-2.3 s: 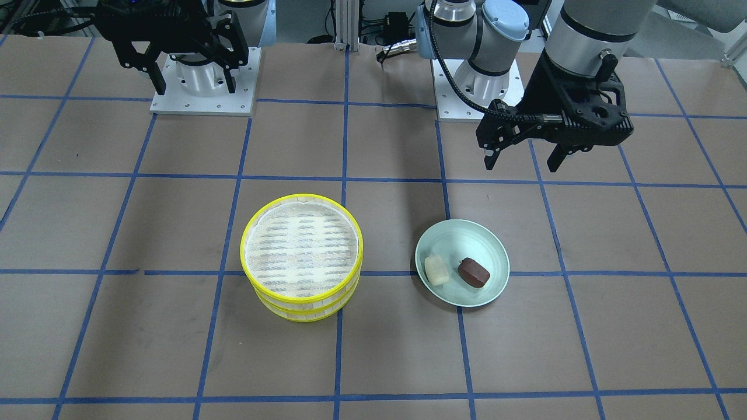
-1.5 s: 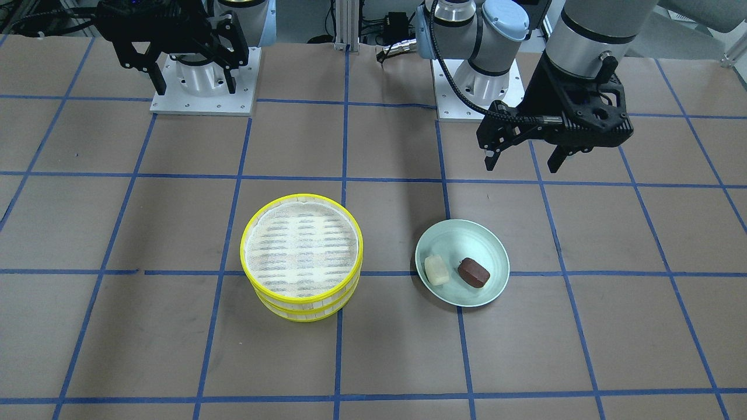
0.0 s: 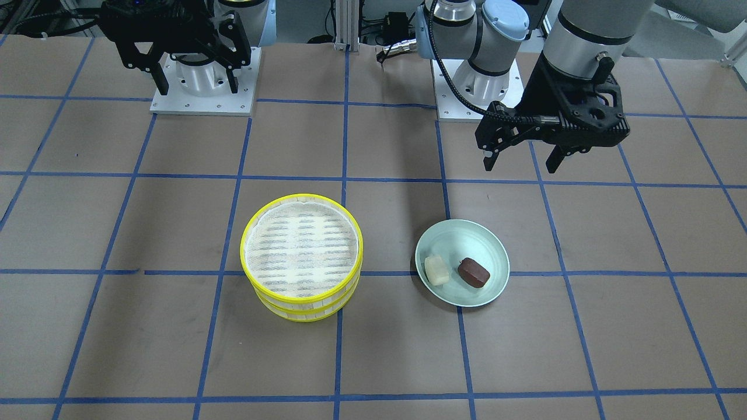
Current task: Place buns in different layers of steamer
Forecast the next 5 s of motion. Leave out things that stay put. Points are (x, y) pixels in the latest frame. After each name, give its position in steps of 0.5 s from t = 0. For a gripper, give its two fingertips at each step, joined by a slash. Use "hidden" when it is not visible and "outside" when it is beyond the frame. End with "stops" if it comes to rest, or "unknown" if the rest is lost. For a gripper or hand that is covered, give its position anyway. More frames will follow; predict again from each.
white bun: (437, 270) (437, 270) (437, 270) (437, 270) (437, 270) (437, 270) (437, 273) (438, 275) (440, 277) (450, 281) (459, 284)
robot's left gripper: (545, 170)/(488, 169) (522, 214)/(472, 215) (500, 247)/(456, 254) (468, 257)/(430, 269) (438, 260)/(402, 272) (443, 264)/(404, 274) (453, 265)/(415, 273) (451, 268)/(425, 273) (442, 271)/(439, 272) (466, 279)/(463, 279) (479, 286)/(476, 286)

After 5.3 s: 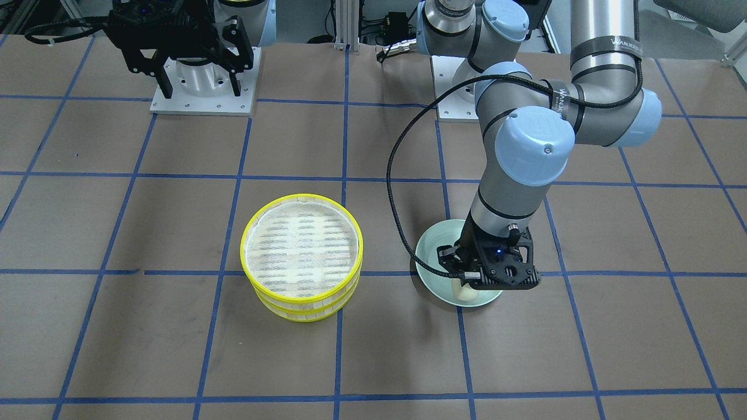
white bun: (466, 287) (444, 281) (430, 276) (430, 276) (430, 276) (430, 276) (427, 276) (394, 274) (361, 272) (328, 270) hidden
yellow-rimmed steamer layer: (301, 251) (301, 251) (301, 251) (301, 251) (301, 251) (302, 252) (298, 251) (237, 226) (177, 201) (116, 176) (115, 174)
robot's left gripper: (467, 283)/(464, 283) (437, 276)/(434, 276) (434, 273)/(431, 273) (433, 273)/(430, 273) (433, 273)/(430, 273) (433, 273)/(430, 273) (432, 271)/(430, 271) (431, 271)/(429, 272) (401, 270)/(398, 270) (330, 269)/(328, 269) (308, 273)/(304, 273)
robot's right gripper: (235, 96)/(172, 98) (235, 95)/(172, 97) (237, 103)/(174, 105) (254, 200)/(198, 202) (268, 269)/(218, 271) (262, 264)/(232, 266) (245, 250)/(240, 250) (209, 211)/(204, 211) (96, 183)/(91, 183) (49, 170)/(44, 170) (46, 166)/(41, 166)

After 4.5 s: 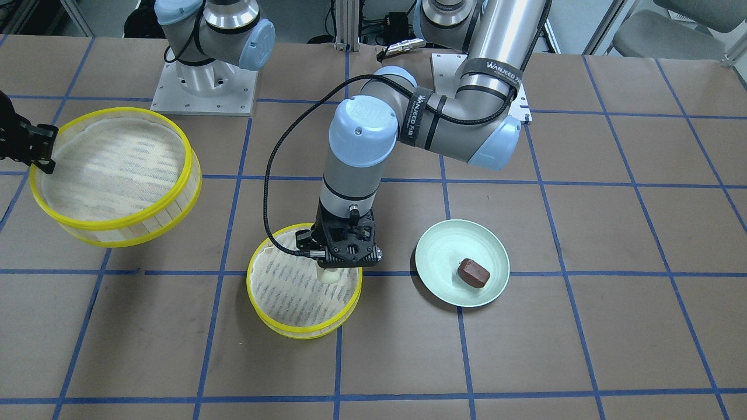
white bun: (328, 270) hidden hidden hidden hidden (294, 272) (294, 272) (294, 272) (294, 272) hidden hidden
yellow-rimmed steamer layer: (116, 176) (115, 174) (113, 171) (113, 170) (113, 170) (118, 173) (141, 182) (163, 192) (196, 209) (247, 236) (297, 263)
robot's left gripper: (330, 269)/(327, 269) (308, 273)/(304, 273) (324, 266)/(283, 264) (329, 261)/(284, 258) (330, 260)/(284, 257) (352, 266)/(304, 261) (442, 258)/(394, 255) (495, 255)/(451, 255) (497, 265)/(454, 266) (489, 268)/(450, 270) (480, 273)/(456, 275)
robot's right gripper: (49, 170)/(44, 170) (46, 166)/(41, 166) (47, 165)/(42, 165) (48, 165)/(42, 165) (48, 165)/(43, 165) (48, 164)/(42, 164) (48, 165)/(43, 165) (65, 169)/(60, 169) (158, 203)/(153, 203) (230, 231)/(226, 231) (248, 251)/(244, 250)

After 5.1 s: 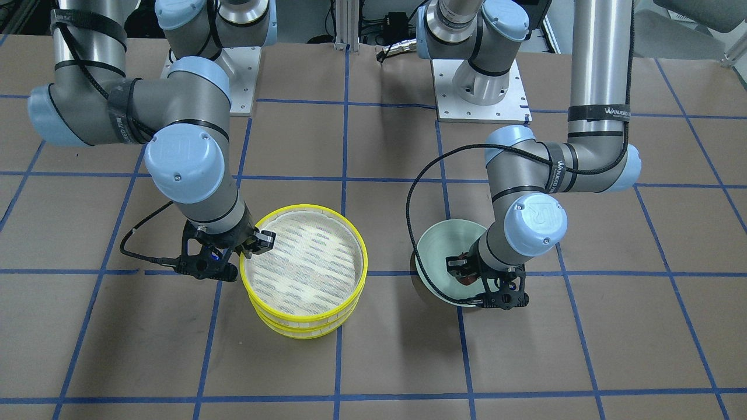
brown bun: (469, 273) (469, 273) (472, 274) (478, 276) (470, 273) (463, 269) (434, 258) (393, 243) (360, 239) (335, 241) (314, 243)
robot's left gripper: (478, 274)/(458, 275) (472, 274)/(463, 274) (475, 275)/(471, 275) (482, 277)/(479, 277) (481, 275)/(477, 275) (474, 271)/(470, 271) (437, 261)/(433, 262) (402, 244)/(398, 245) (364, 239)/(360, 239) (332, 246)/(329, 246) (321, 251)/(306, 251)
robot's right gripper: (249, 253)/(244, 252) (250, 257)/(245, 257) (248, 258)/(244, 257) (244, 260)/(240, 259) (246, 259)/(236, 258) (251, 241)/(209, 237) (235, 172)/(177, 168) (221, 128)/(158, 126) (222, 124)/(159, 123) (201, 127)/(138, 124) (191, 129)/(127, 125)

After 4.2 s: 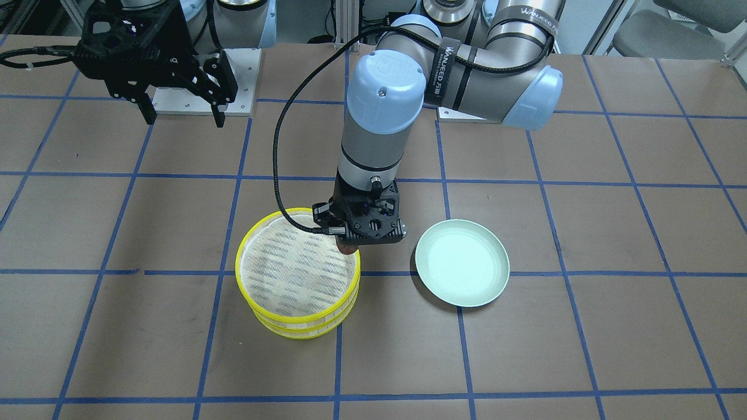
brown bun: (347, 239) (325, 242) (304, 245) (293, 246) stops
robot's left gripper: (350, 242)/(346, 242) (322, 249)/(318, 249) (325, 250)/(295, 250) (329, 251)/(279, 249) (383, 251)/(332, 246) (468, 226)/(414, 221) (507, 160)/(450, 157) (519, 134)/(463, 133) (528, 136)/(473, 136) (535, 129)/(480, 130) (536, 125)/(481, 127)
robot's right gripper: (217, 126)/(154, 124) (193, 128)/(129, 125) stops

